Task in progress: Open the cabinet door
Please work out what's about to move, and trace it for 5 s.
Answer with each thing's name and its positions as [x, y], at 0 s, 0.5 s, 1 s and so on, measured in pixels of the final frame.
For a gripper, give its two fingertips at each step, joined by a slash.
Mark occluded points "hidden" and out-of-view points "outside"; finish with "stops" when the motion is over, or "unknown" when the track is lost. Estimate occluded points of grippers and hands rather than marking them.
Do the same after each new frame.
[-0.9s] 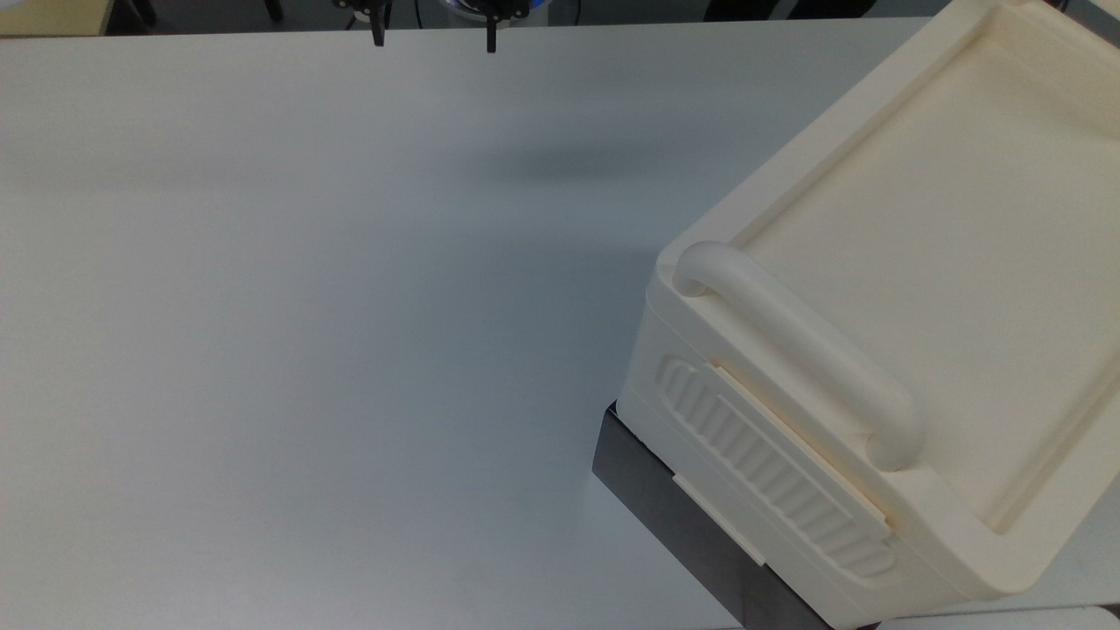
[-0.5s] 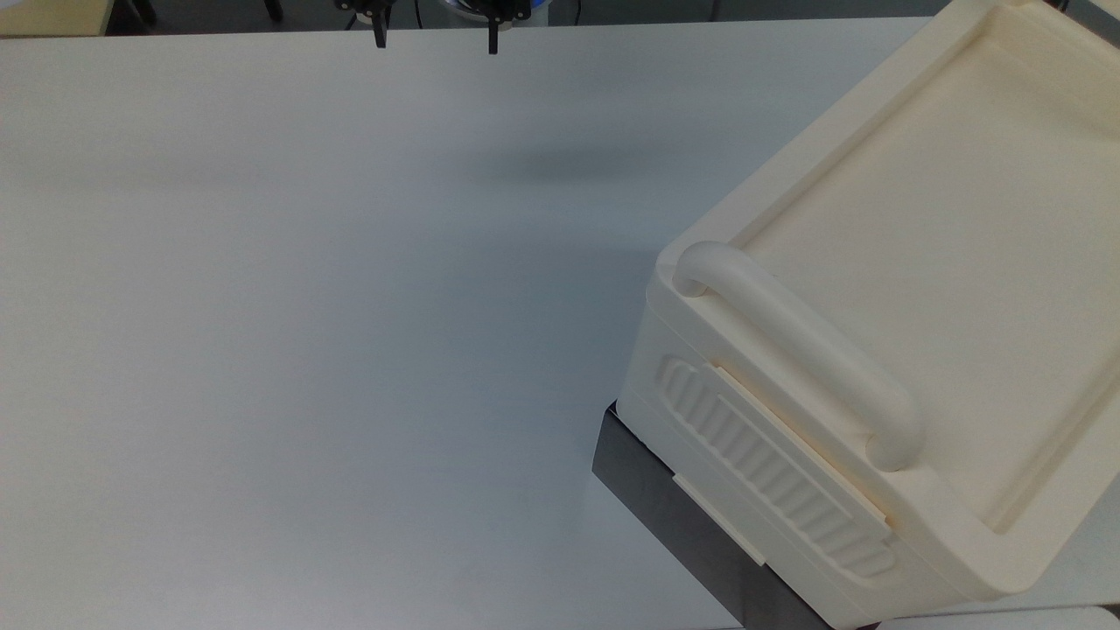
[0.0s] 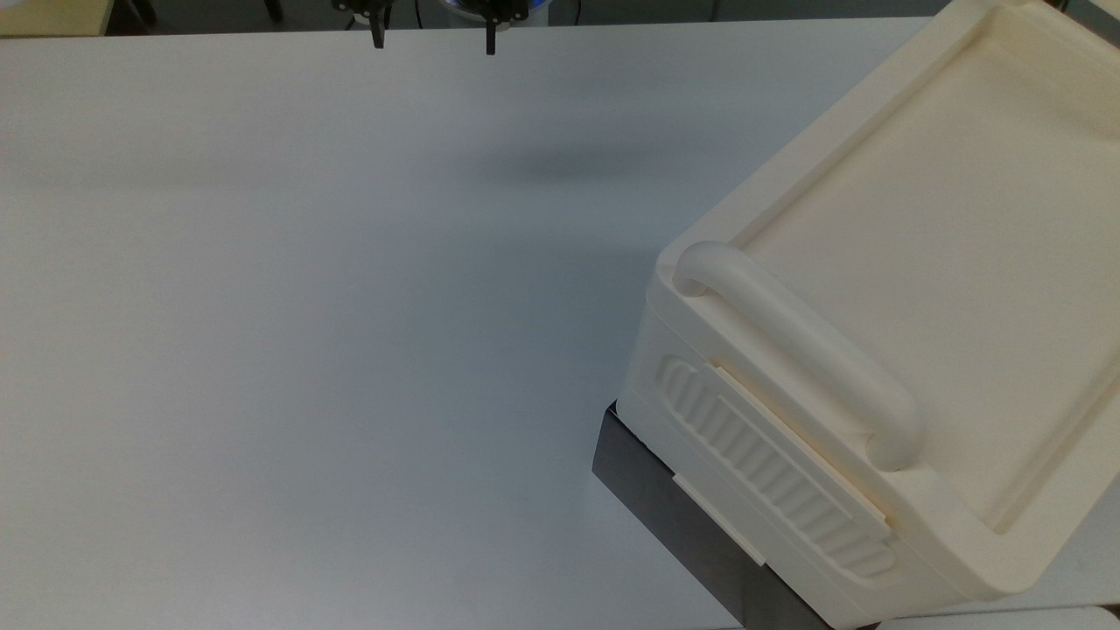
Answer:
cream cabinet door with copper handle: hidden hidden hidden hidden hidden hidden hidden hidden [754, 159] [708, 148] [680, 142]
gripper: [389, 45]/[489, 51] [485, 56]/[583, 39] [665, 95]/[753, 61] [771, 119]/[848, 78] [834, 120]/[887, 89] [851, 125]/[872, 112] [854, 128]/[878, 112] [866, 124]/[877, 117] [816, 102]/[830, 93] [635, 43]/[706, 14] outside

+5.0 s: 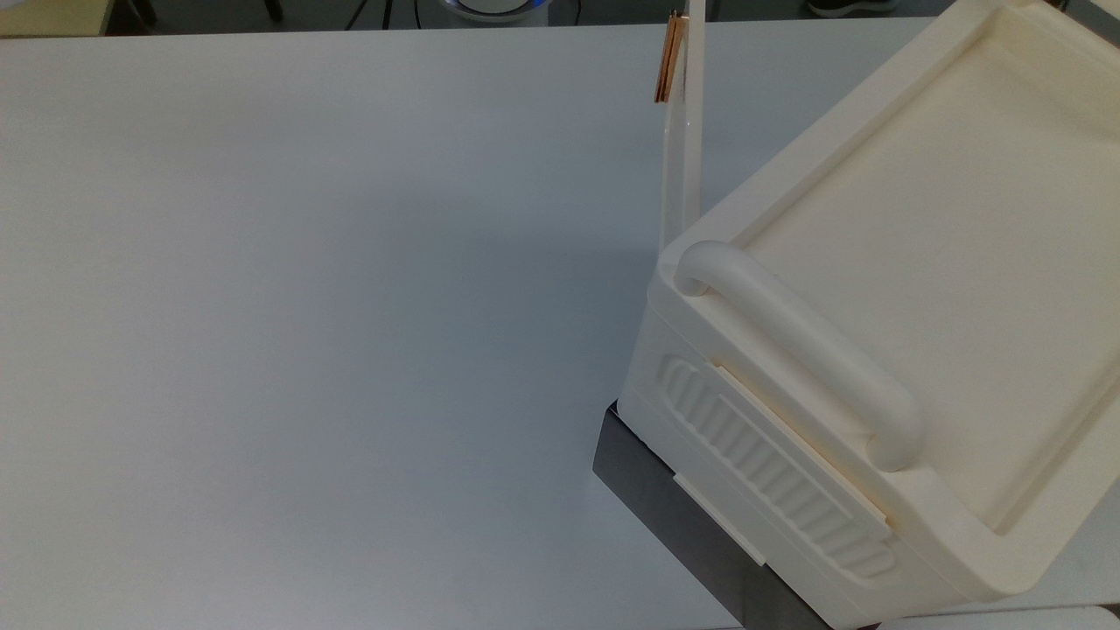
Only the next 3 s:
cream cabinet door with copper handle: [681, 142] [674, 142] [661, 146] [581, 181] [527, 214] [509, 233] [509, 233]
gripper: outside outside [714, 26]/outside [581, 40]/[673, 8] [473, 27]/[574, 6] [394, 45]/[496, 45] [368, 47]/[470, 59]

